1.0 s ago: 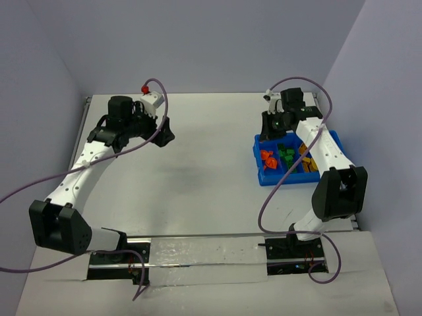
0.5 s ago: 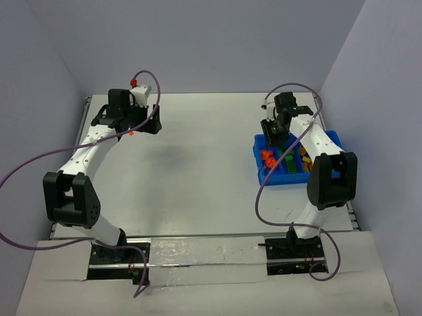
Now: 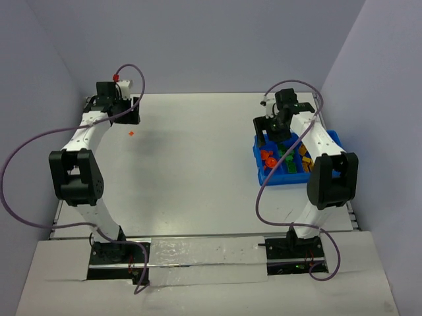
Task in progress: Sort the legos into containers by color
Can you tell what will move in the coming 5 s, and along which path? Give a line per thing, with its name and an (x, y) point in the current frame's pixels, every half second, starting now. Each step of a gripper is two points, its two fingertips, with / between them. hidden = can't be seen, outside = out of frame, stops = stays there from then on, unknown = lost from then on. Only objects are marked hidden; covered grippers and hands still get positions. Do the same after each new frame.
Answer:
small orange lego: (131, 133) (131, 133) (131, 133) (131, 135) (146, 131) (172, 121) (185, 122) (191, 122) (191, 122) hidden hidden
robot's left gripper: (124, 119)/(140, 120) (127, 124)/(135, 125) (130, 132)/(139, 134) (132, 132)/(134, 133) (144, 130)/(146, 130) (172, 116)/(173, 114) (185, 118)/(185, 117) (190, 118)/(190, 116) (191, 119)/(191, 117) (191, 120)/(191, 118) (185, 127)/(186, 111)
robot's right gripper: (258, 146)/(274, 142) (248, 139)/(267, 136) (247, 139)/(266, 136) (247, 137)/(265, 135) (234, 137)/(252, 134) (210, 123)/(224, 124) (191, 126)/(197, 131) (189, 123)/(192, 126) (189, 123)/(191, 126) (189, 124)/(190, 125) (190, 127)/(191, 128)

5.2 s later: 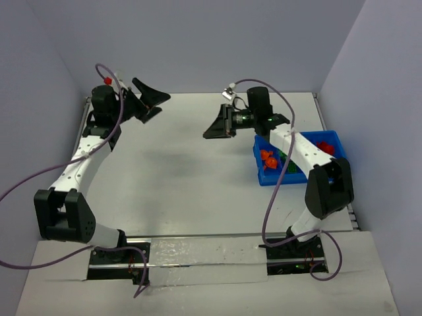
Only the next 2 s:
robot's left gripper: (162, 108)/(170, 96) (133, 109)/(154, 108) (132, 114)/(154, 115) (132, 115)/(154, 116) (127, 127)/(149, 130)
robot's right gripper: (204, 135)/(205, 136) (263, 150)/(266, 150) (269, 157)/(273, 156) (263, 151)/(279, 147) (257, 136)/(279, 130)

